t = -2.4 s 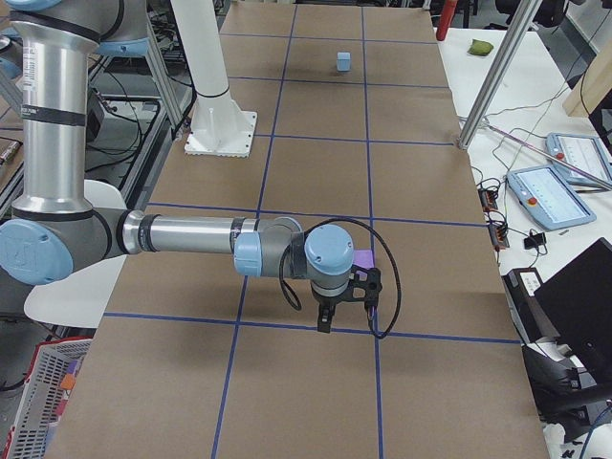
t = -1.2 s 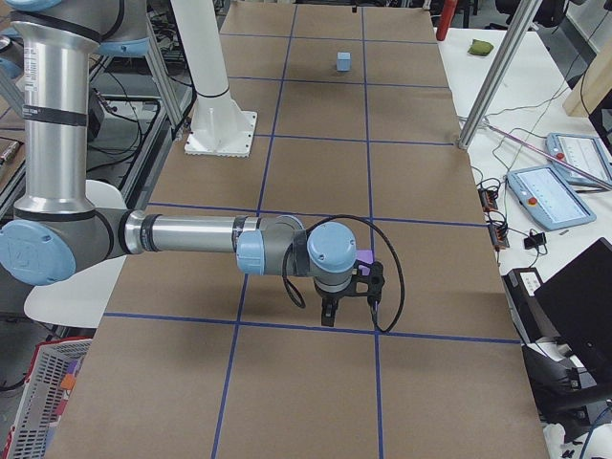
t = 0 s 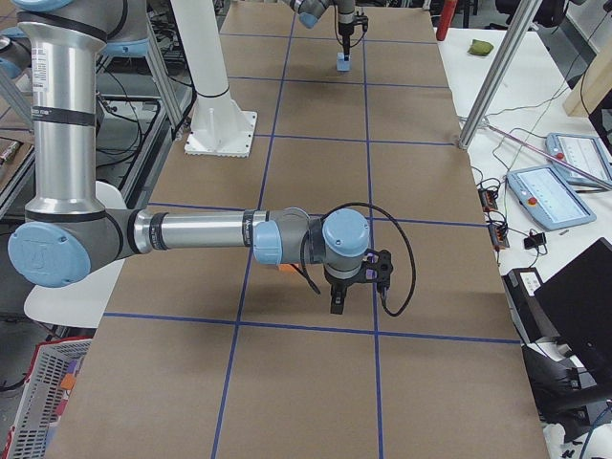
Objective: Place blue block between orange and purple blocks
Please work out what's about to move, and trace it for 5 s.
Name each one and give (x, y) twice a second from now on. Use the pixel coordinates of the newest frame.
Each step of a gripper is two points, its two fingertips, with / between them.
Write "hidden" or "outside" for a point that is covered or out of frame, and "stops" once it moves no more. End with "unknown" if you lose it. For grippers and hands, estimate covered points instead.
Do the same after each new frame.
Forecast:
light blue block: (343, 61) (343, 61) (346, 64) (349, 66) (347, 86) (342, 112) (338, 131) stops
robot's left gripper: (345, 52)/(346, 62) (341, 59)/(340, 70) (342, 60)/(342, 66) (346, 65)/(347, 72) (342, 105)/(342, 112) (337, 126)/(337, 134) (334, 131)/(334, 140) (341, 120)/(340, 133) (357, 84)/(358, 95) (356, 44)/(355, 54) (356, 21)/(356, 32)
robot's right gripper: (341, 272)/(338, 306) (343, 269)/(340, 302) (346, 261)/(343, 295) (346, 263)/(343, 296) (352, 254)/(350, 288) (371, 183)/(368, 214) (379, 125)/(375, 153) (379, 97)/(373, 123) (359, 75)/(355, 96) (347, 84)/(343, 101) (342, 107)/(339, 122)

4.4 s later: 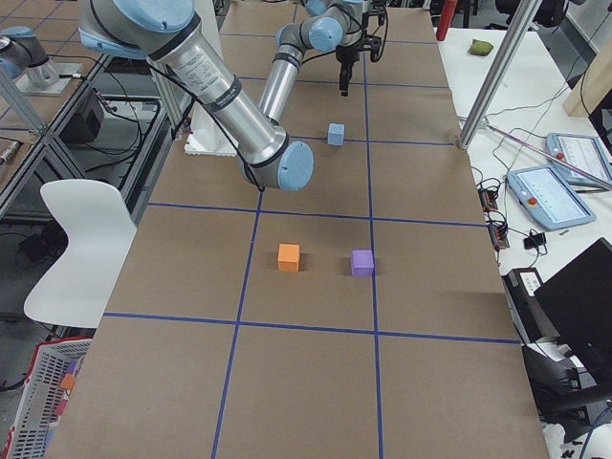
light blue block: (336, 135) (336, 135) (335, 135) (335, 135) (337, 134) (341, 131) (342, 142) (336, 188) (329, 234) (327, 253) (328, 252)
robot's left gripper: (357, 56)/(357, 66) (355, 25)/(355, 35) (358, 17)/(360, 28) (359, 13)/(362, 25) (359, 12)/(362, 25) (358, 12)/(359, 24) (358, 4)/(355, 17) (358, 2)/(355, 16) (359, 1)/(355, 15) outside/(350, 6) outside/(348, 5)
robot's right gripper: (349, 79)/(346, 96) (344, 100)/(341, 115) (338, 120)/(335, 133) (341, 131)/(338, 144) (337, 131)/(336, 140) (337, 122)/(336, 132) (350, 137)/(352, 149) (339, 199)/(343, 213) (329, 240)/(332, 256) (335, 247)/(337, 262) (332, 241)/(334, 255)

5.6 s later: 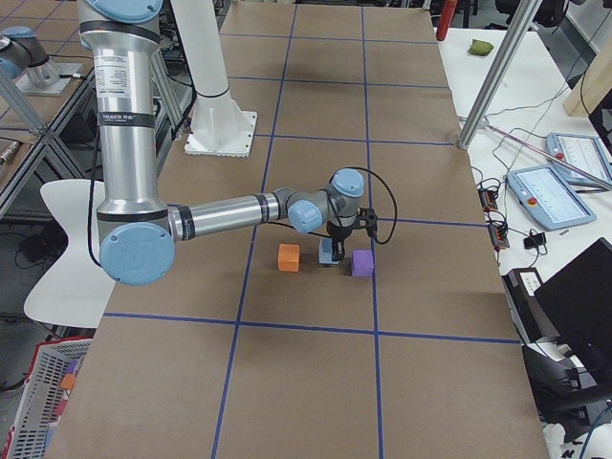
robot's right gripper: (334, 246)/(335, 261) (332, 253)/(333, 267) (331, 246)/(333, 269) (347, 240)/(348, 265) (364, 244)/(366, 274) (359, 267)/(363, 301) (339, 292)/(341, 327) (328, 300)/(334, 336) (326, 304)/(332, 340) stops

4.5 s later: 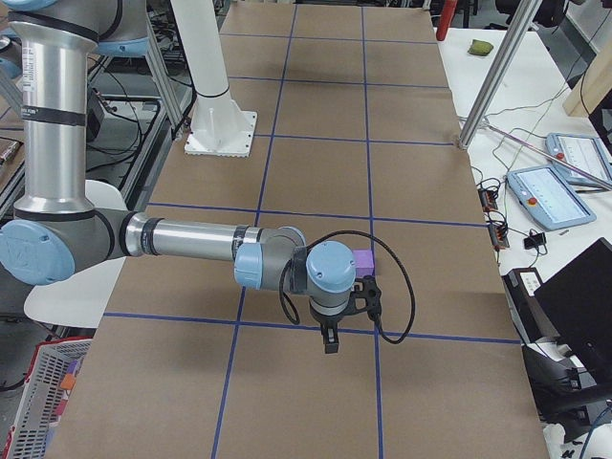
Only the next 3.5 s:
robot's right gripper: (325, 307)/(329, 344) (326, 306)/(331, 342) (330, 299)/(337, 334) (332, 294)/(338, 329) stops

